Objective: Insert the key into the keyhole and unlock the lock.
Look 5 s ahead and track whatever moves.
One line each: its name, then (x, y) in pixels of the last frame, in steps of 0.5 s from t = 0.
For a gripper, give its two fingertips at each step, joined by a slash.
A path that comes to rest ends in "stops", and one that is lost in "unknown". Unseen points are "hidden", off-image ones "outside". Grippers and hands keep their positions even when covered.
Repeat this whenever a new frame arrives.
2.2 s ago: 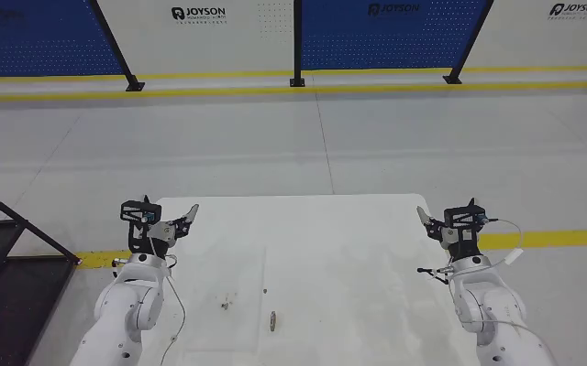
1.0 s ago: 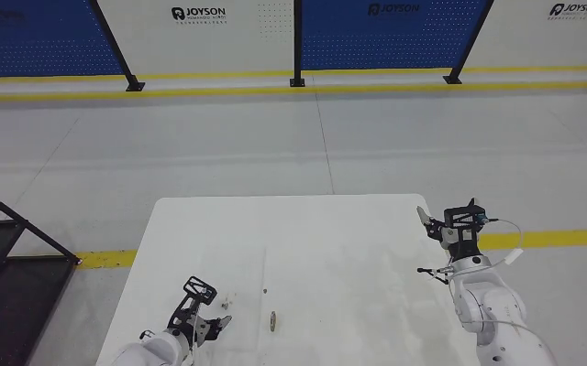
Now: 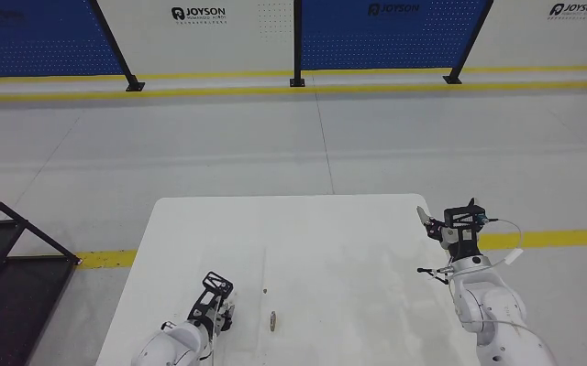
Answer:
small metal key: (225, 306) hidden hidden hidden (220, 311) (217, 313) (217, 313) (217, 313) (229, 310) (250, 298) (256, 287)
brass padlock: (272, 321) (272, 321) (272, 321) (272, 321) (272, 321) (272, 321) (272, 321) (272, 321) (285, 294) (304, 270) (309, 277)
robot's left gripper: (220, 300)/(235, 310) (225, 302)/(226, 302) (222, 297)/(223, 297) (225, 298)/(226, 299) (216, 312)/(217, 313) (214, 313)/(215, 313) (214, 313)/(215, 313) (214, 313)/(215, 313) (220, 307)/(220, 308) (244, 299)/(244, 300) (248, 282)/(248, 283)
robot's right gripper: (415, 209)/(474, 202) (415, 209)/(474, 202) (415, 209)/(474, 202) (415, 209)/(474, 202) (351, 261)/(400, 230) (273, 364)/(302, 306) (260, 346)/(285, 307) (266, 325)/(272, 316) (274, 292)/(275, 291) (304, 266)/(305, 265) (309, 280)/(309, 278)

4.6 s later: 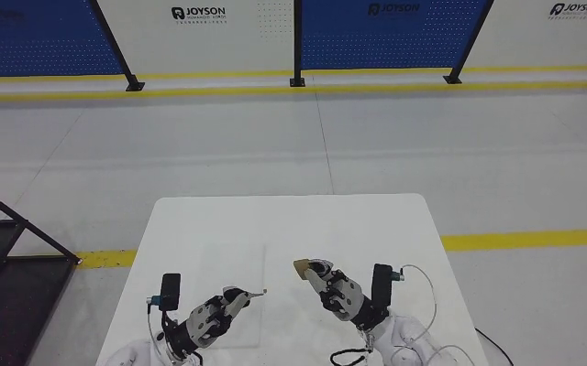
small metal key: (255, 295) (256, 285) (261, 279) (267, 275) (271, 278) (271, 279) (270, 278) (270, 278) (272, 280) (272, 285) (272, 285)
brass padlock: (307, 268) (310, 279) (303, 274) (298, 270) (296, 270) (294, 272) (294, 273) (294, 274) (293, 275) (287, 280) (287, 281)
robot's left gripper: (248, 294)/(248, 294) (248, 282)/(248, 283) (240, 267)/(240, 268) (259, 274)/(259, 275) (262, 278)/(262, 279) (262, 278)/(262, 278) (262, 278)/(262, 278) (260, 279)/(260, 279) (262, 279)/(262, 280) (265, 283)/(265, 284) (262, 274)/(262, 297)
robot's right gripper: (305, 268)/(306, 267) (309, 280)/(309, 278) (300, 270)/(300, 269) (294, 271)/(294, 269) (294, 269)/(294, 268) (291, 271)/(291, 269) (289, 274)/(290, 272) (291, 273)/(291, 271) (289, 275)/(289, 274) stops

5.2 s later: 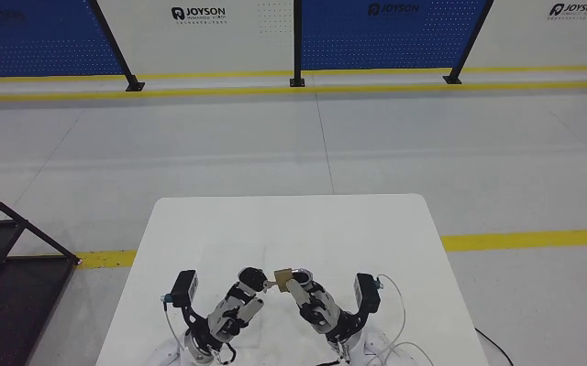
small metal key: (272, 284) (274, 282) (273, 283) (273, 285) (273, 285) (273, 286) (275, 285) (279, 280) (285, 276) (273, 288) (238, 315)
brass padlock: (289, 279) (291, 278) (288, 279) (285, 281) (286, 281) (286, 282) (289, 280) (295, 276) (302, 272) (286, 283) (247, 309)
robot's left gripper: (259, 270)/(258, 307) (264, 280)/(264, 290) (265, 283)/(265, 285) (266, 284)/(266, 285) (268, 286)/(268, 287) (268, 287)/(268, 288) (268, 287)/(269, 287) (268, 286)/(268, 286) (227, 262)/(265, 312) (187, 265)/(206, 318) (154, 265)/(175, 307)
robot's right gripper: (287, 279)/(287, 277) (289, 276)/(289, 275) (285, 279)/(285, 278) (283, 281)/(283, 280) (284, 281)/(284, 280) (284, 281)/(284, 280) (283, 282)/(284, 281) (284, 281)/(284, 280) (300, 269)/(300, 268) (282, 277)/(283, 276) (236, 311)/(237, 310)

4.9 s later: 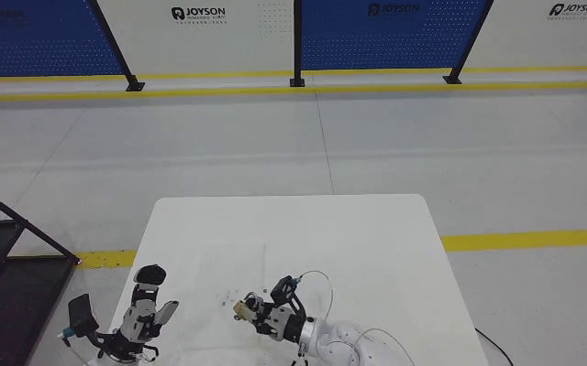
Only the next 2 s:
small metal key: (239, 316) (234, 315) (242, 308) stops
brass padlock: (249, 309) (238, 307) (245, 299) (251, 297) (254, 296)
robot's right gripper: (240, 309)/(241, 308) (230, 310)/(234, 306) (220, 321)/(253, 289) (239, 298)/(272, 262) (249, 291)/(282, 253)

